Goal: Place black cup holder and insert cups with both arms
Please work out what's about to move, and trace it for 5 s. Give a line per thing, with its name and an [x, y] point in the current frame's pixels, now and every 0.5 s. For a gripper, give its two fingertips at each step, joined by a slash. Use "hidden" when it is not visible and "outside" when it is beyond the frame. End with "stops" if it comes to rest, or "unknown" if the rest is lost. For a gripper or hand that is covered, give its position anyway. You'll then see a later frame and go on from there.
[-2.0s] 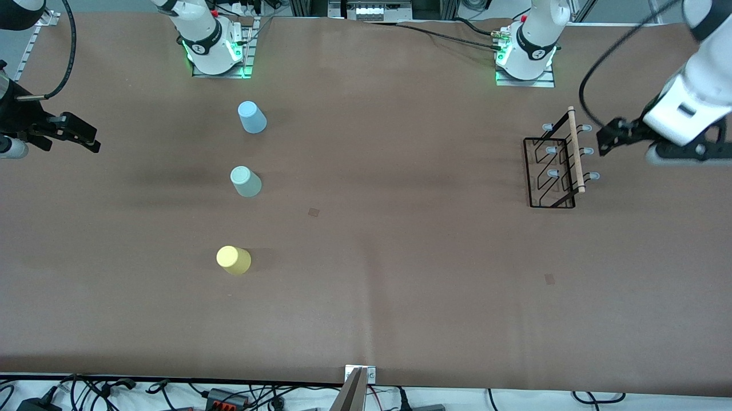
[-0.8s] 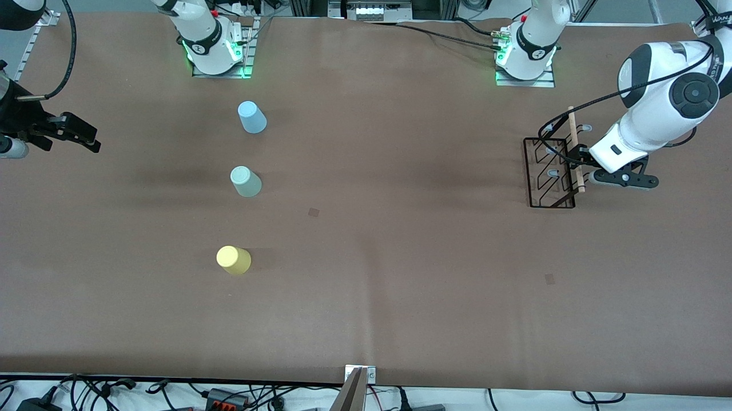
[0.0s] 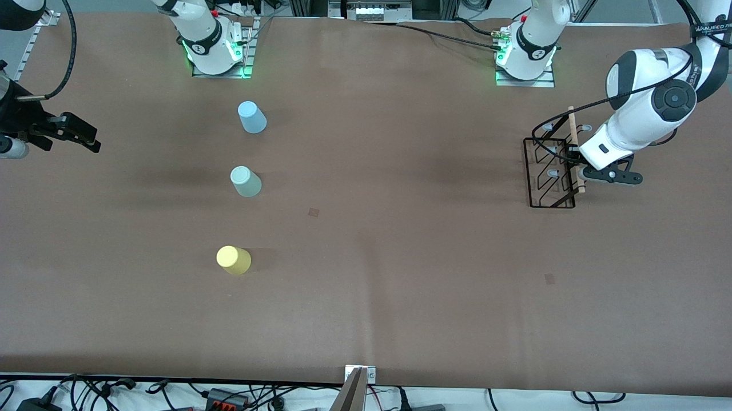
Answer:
black wire cup holder with wooden handle: [557, 166] [566, 164] [559, 155] [492, 160] [425, 166] [366, 170] [356, 171] [352, 172] stops
robot's left gripper: [571, 164]/[588, 167] [579, 163]/[585, 164] [567, 154]/[573, 155] [503, 144]/[510, 146] [412, 158]/[418, 159] [364, 174]/[370, 174] [349, 168]/[354, 168] [343, 175]/[349, 175] [340, 173]/[351, 173] [361, 162]/[395, 166] [516, 161]/[559, 167]
robot's right gripper: [52, 147]/[97, 149] [53, 148]/[98, 149] [54, 148]/[98, 150] [57, 151]/[101, 153] [105, 175]/[144, 174] [176, 191]/[209, 189] [208, 191]/[240, 191] [219, 184]/[250, 185] [222, 177]/[251, 178] [227, 176]/[256, 177] [230, 176]/[251, 177]

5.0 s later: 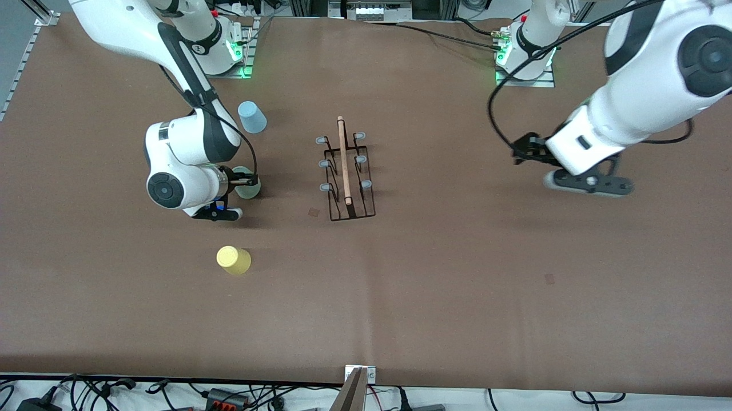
pale green cup: [245, 180] [273, 167] [317, 146] [324, 144] [326, 150] stops
robot's left gripper: [516, 161]/[559, 167] [572, 169]/[616, 168] [580, 161]/[623, 159] [581, 162]/[624, 160] stops
robot's right gripper: [230, 176]/[251, 177] [257, 160]/[280, 158] [298, 134]/[321, 133] [304, 132]/[327, 130] [307, 134]/[330, 132] [304, 141]/[336, 140] [230, 179]/[265, 186] [193, 245]/[225, 253] [200, 255]/[231, 262] [202, 262]/[234, 268] [209, 258]/[240, 260]

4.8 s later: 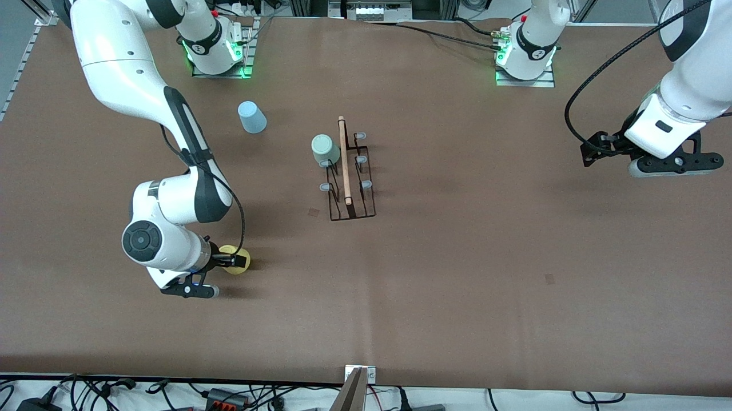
yellow cup: [233, 259] [233, 259] [246, 249] [278, 220] [311, 192] [323, 196] stops
robot's right gripper: [208, 260]/[239, 263] [213, 255]/[240, 258] [230, 247]/[253, 247] [263, 200]/[288, 196] [294, 190]/[318, 186] [306, 196]/[330, 192] [311, 193]/[334, 189] [313, 196]/[337, 192] [294, 200]/[330, 198] [202, 216]/[244, 218] [131, 225]/[175, 231]

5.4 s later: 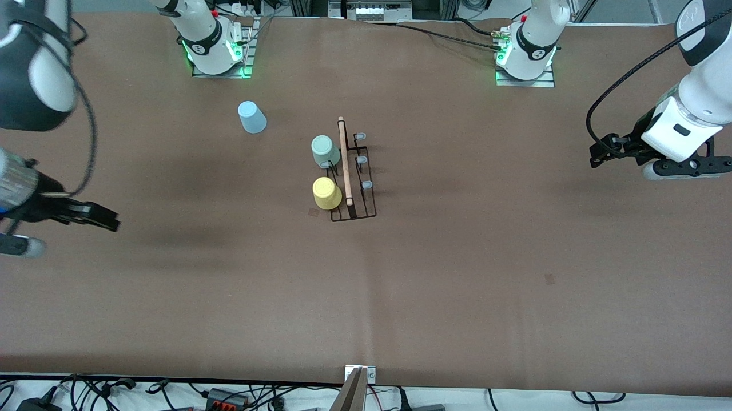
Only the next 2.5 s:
robot's right gripper: [68, 219]/[112, 226] [21, 199]/[68, 203] [37, 186]/[81, 189] [39, 162]/[84, 165] [42, 153]/[86, 155] [43, 153]/[87, 155]

